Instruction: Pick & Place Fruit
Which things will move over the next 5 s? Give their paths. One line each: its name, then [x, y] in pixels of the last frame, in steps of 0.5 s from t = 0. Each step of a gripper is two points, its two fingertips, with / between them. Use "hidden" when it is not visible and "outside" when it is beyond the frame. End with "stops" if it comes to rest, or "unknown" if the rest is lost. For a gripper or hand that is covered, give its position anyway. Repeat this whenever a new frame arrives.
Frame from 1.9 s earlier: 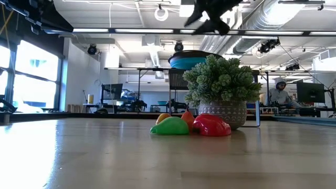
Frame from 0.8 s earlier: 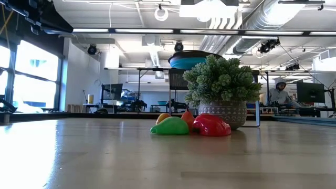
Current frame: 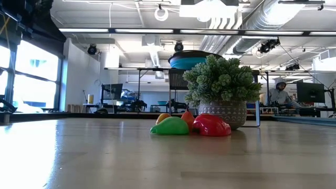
robot's left gripper: [66, 42]/[67, 40] [70, 36]/[70, 34] [72, 30]/[72, 28] [77, 45]/[78, 43] stops
robot's right gripper: outside outside [231, 1]/[231, 1] [256, 73]/[256, 73] [224, 74]/[225, 74] [228, 104]/[228, 104] [220, 114]/[220, 114] [203, 105]/[211, 111] [198, 107]/[226, 121] [188, 119]/[226, 132] [181, 116]/[223, 134]

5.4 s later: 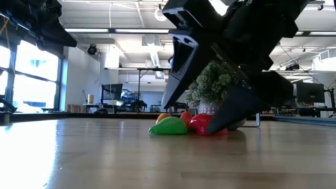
red bell pepper half: [208, 124] [208, 124] [208, 124] [208, 124] [226, 125] [230, 125] [230, 125] [230, 125] [230, 125] [230, 125] [243, 125]
robot's right gripper: [164, 106]/[206, 131] [151, 58]/[189, 93] [167, 75]/[204, 100] [169, 85]/[206, 106] [164, 101]/[203, 121] [214, 115]/[257, 130] [213, 100]/[254, 120] [211, 110]/[247, 120] [197, 109]/[240, 130] [161, 83]/[199, 110] [175, 104]/[214, 124]

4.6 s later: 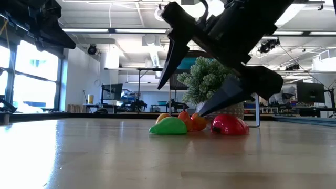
red bell pepper half: [230, 125] [246, 125] [253, 125] [253, 125] [253, 125] [253, 124] [259, 125] stops
robot's right gripper: [161, 87]/[199, 113] [185, 112]/[226, 129] [239, 125]/[291, 138] [219, 104]/[267, 126] [194, 100]/[235, 120] [207, 112]/[249, 126] [234, 121]/[281, 131] [270, 107]/[306, 109] [299, 110]/[323, 104] [319, 103]/[335, 93] [282, 62]/[302, 65]

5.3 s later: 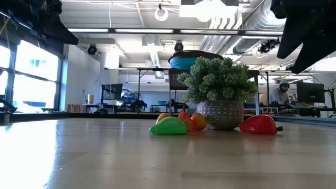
robot's right gripper: [279, 59]/[294, 72] [301, 80]/[294, 90] [295, 90]/[278, 95] [272, 67]/[261, 83] [272, 66]/[258, 80] [280, 56]/[261, 78] [269, 36]/[253, 67] [283, 42]/[270, 78] [287, 104]/[272, 110] [266, 107]/[260, 109] [262, 121]/[257, 121]

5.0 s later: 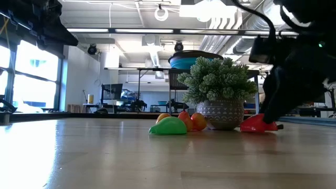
red bell pepper half: [260, 123] [260, 124] [260, 125] [284, 106] [291, 77] [239, 20] [213, 18] [210, 37] hidden hidden hidden
robot's right gripper: [262, 121]/[257, 121] [261, 135]/[258, 132] [262, 135]/[260, 134] [284, 123]/[275, 130] [301, 65]/[285, 92] [236, 1]/[233, 30] [209, 9]/[213, 24] [204, 29]/[211, 37] [201, 47]/[211, 52] [198, 34]/[209, 44] outside/[207, 0]

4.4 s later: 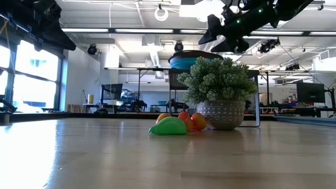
plant in patterned pot: [218, 92] [218, 92] [218, 92] [218, 92] [218, 92] [218, 92] [218, 92] [218, 92] [218, 92] [221, 92] [229, 92]
robot's left gripper: [76, 49]/[76, 48] [76, 49]/[76, 48] [76, 49]/[77, 47] [84, 36]/[85, 34] [89, 37]/[89, 34] [109, 34]/[109, 31] [118, 35]/[119, 32] [136, 57]/[136, 55] [154, 77]/[155, 75] [192, 88]/[194, 86] [209, 99]/[212, 97]
robot's right gripper: [199, 42]/[210, 50] outside/[206, 7] outside outside [227, 3]/[227, 3] [243, 5]/[243, 5] [252, 11]/[252, 11] [252, 12]/[252, 12] [252, 11]/[252, 12] [255, 15]/[255, 15] [259, 8]/[259, 8]

